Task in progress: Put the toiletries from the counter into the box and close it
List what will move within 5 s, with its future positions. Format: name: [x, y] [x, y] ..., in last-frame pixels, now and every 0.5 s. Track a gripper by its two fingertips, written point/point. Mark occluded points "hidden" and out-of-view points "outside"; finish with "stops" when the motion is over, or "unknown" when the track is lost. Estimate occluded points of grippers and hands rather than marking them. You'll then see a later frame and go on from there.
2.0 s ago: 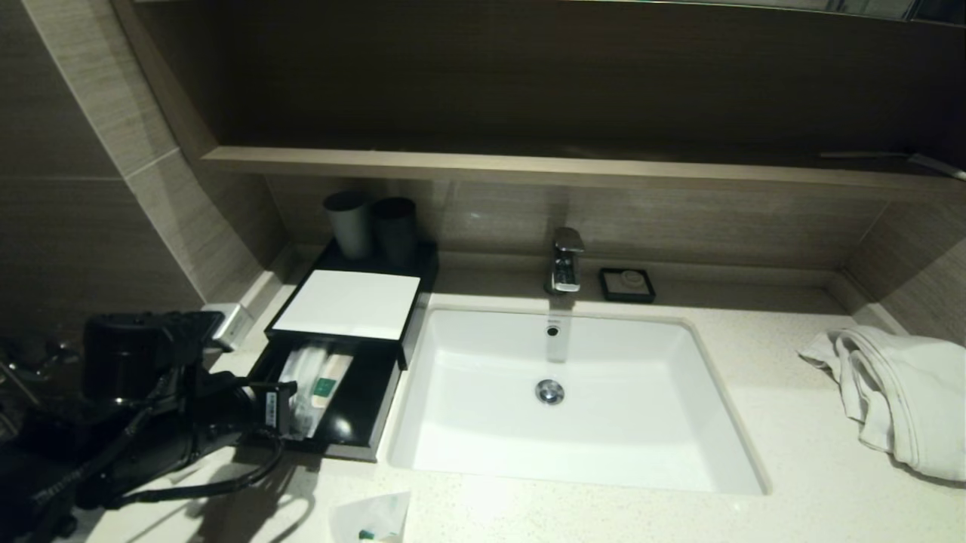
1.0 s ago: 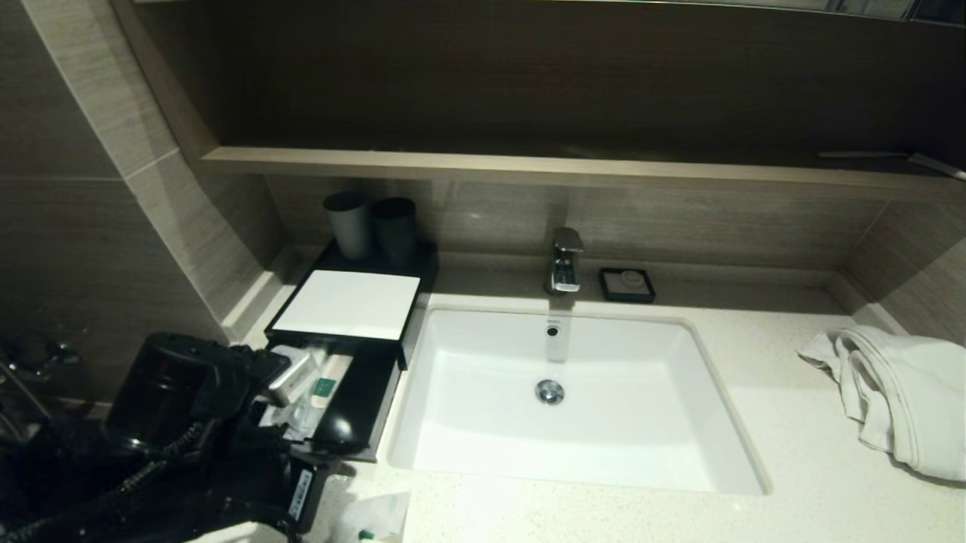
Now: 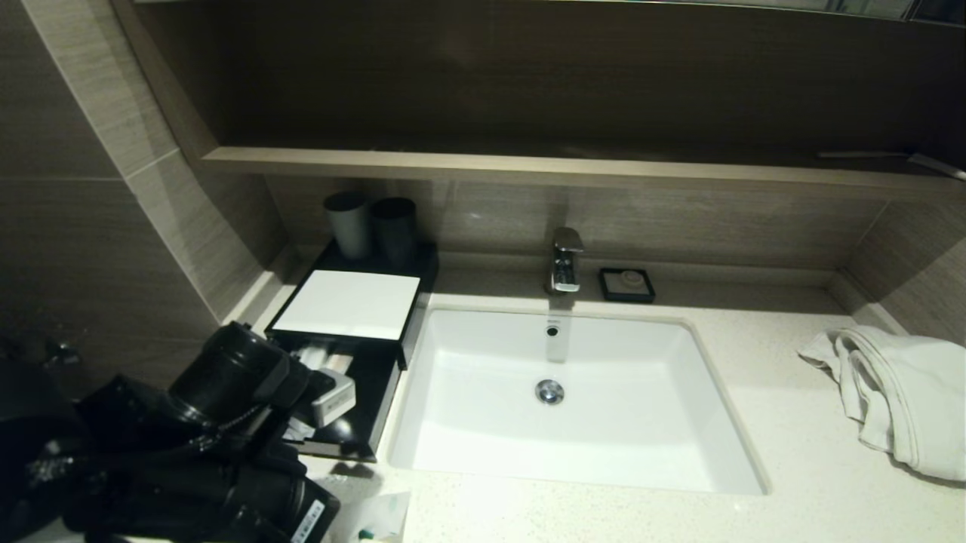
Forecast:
robot's left gripper: [330, 509]/[331, 511] [355, 482]/[357, 483] [351, 535]/[352, 537] outside [361, 529]/[362, 531] [372, 520]/[377, 535] [364, 499]/outside [359, 486]/outside [362, 480]/outside [357, 482]/outside [353, 480]/outside

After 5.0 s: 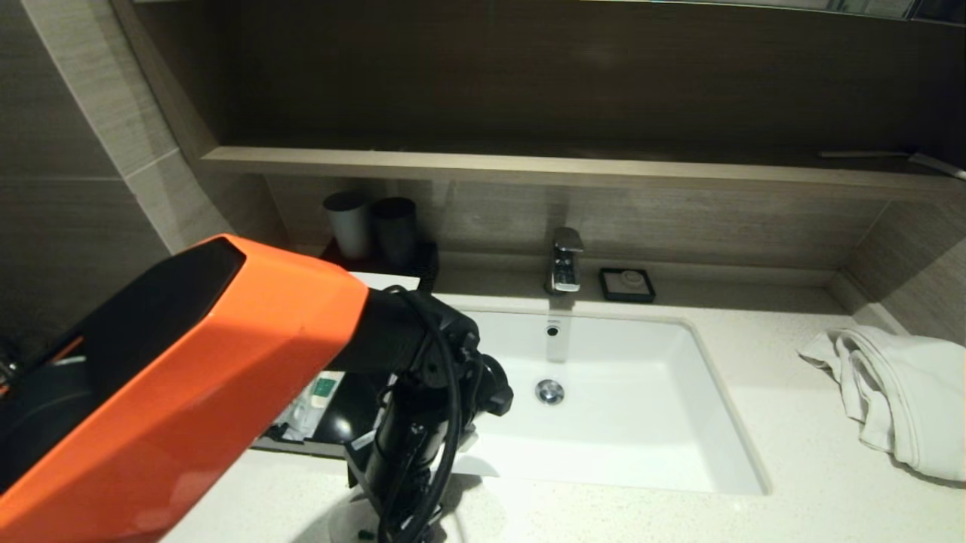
clear toiletry packet with green label: [370, 522] [371, 523] [373, 523] [366, 502] [353, 449] [345, 406] [347, 403] [349, 402] [352, 397] [356, 387] [356, 379]
robot's left gripper: [353, 480]/outside [362, 496]/outside [373, 518]/[374, 520] [368, 502]/[369, 504] [357, 417]/[358, 418] [356, 370]/[358, 370] [355, 372]/[357, 372] [354, 382]/[356, 382] [357, 380]/[359, 381] [364, 374]/[366, 374] [364, 367]/[365, 368]

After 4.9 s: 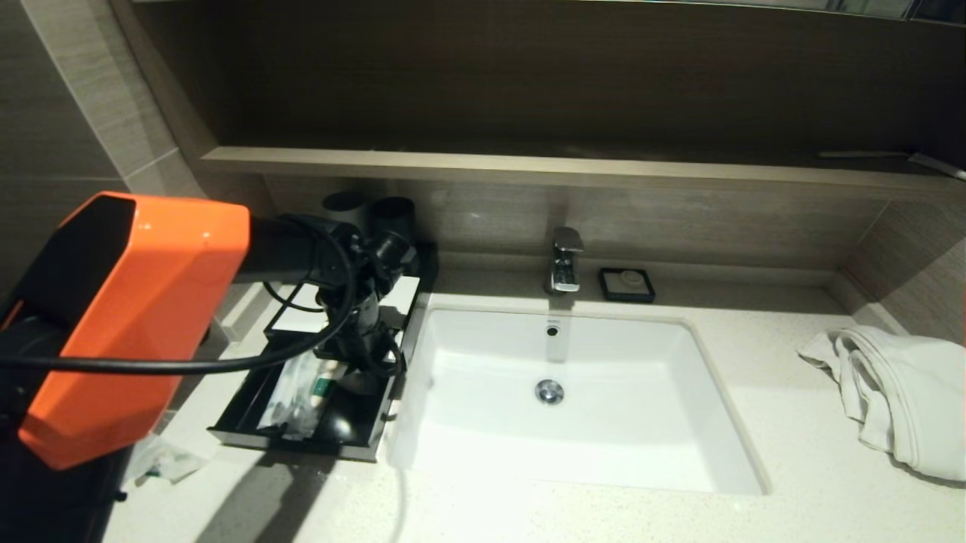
robot's left gripper: [364, 369]/[366, 369] [349, 360]/[372, 363] [329, 351]/[381, 359] [301, 346]/[371, 351] [262, 354]/[320, 356] [179, 398]/[182, 398] [124, 448]/[127, 447] [106, 465]/[109, 464] [126, 475]/[134, 471] [112, 488]/[175, 455] [107, 505]/[190, 459]

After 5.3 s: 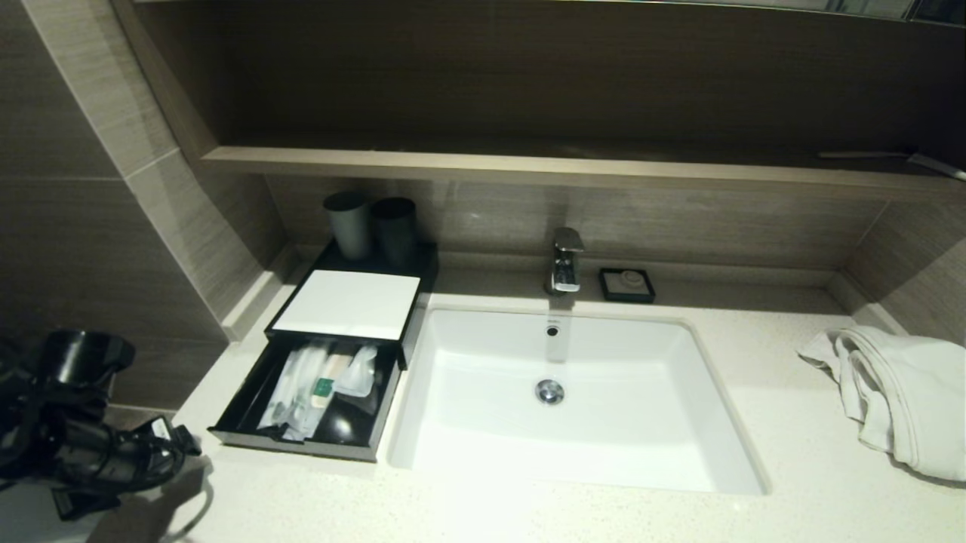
small clear toiletry packet with green label: [163, 462] [166, 465] hidden hidden hidden hidden hidden hidden hidden [344, 392] [346, 384]
robot's left gripper: [111, 505]/[196, 456] [128, 496]/[189, 461] [159, 479]/[161, 478] [155, 463]/[157, 462] [172, 403]/[175, 402] [238, 358]/[240, 358] [284, 363]/[286, 363] [313, 382]/[315, 382] [328, 390]/[330, 390] [337, 392]/[339, 392] [341, 379]/[343, 379]

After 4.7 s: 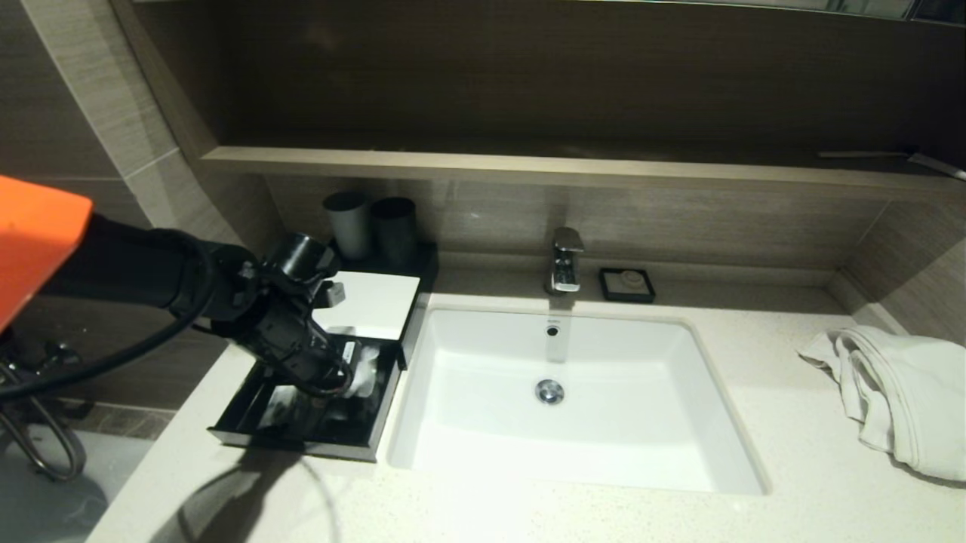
small clear toiletry packet with green label: [344, 392] [347, 379] [351, 367] [355, 359] stops
robot's left gripper: [340, 387]/[342, 387] [341, 375]/[342, 375] [346, 367]/[347, 367] [350, 358]/[352, 357] [342, 358]/[359, 358] [314, 358]/[363, 358] [257, 362]/[327, 360] [172, 382]/[229, 375] [125, 410]/[128, 410] [124, 426]/[127, 426] [127, 462]/[130, 461]

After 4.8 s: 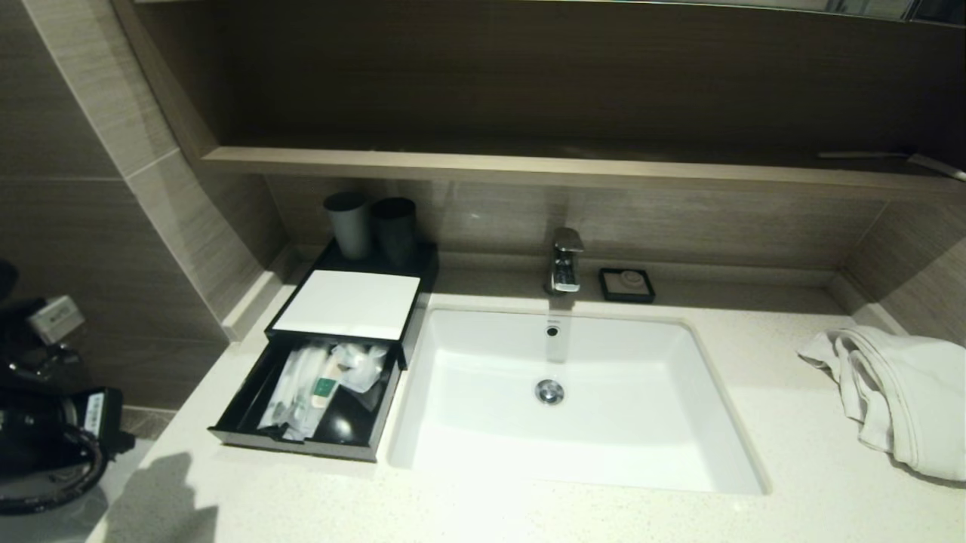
robot's left gripper: [124, 446]/[127, 446] [145, 471]/[148, 471] [172, 491]/[174, 491] [190, 509]/[192, 509] [219, 502]/[221, 502] [225, 501]/[227, 501] [244, 479]/[246, 479] [247, 474]/[249, 474] [249, 473]/[251, 473] [261, 452]/[263, 452] [269, 429]/[271, 429]

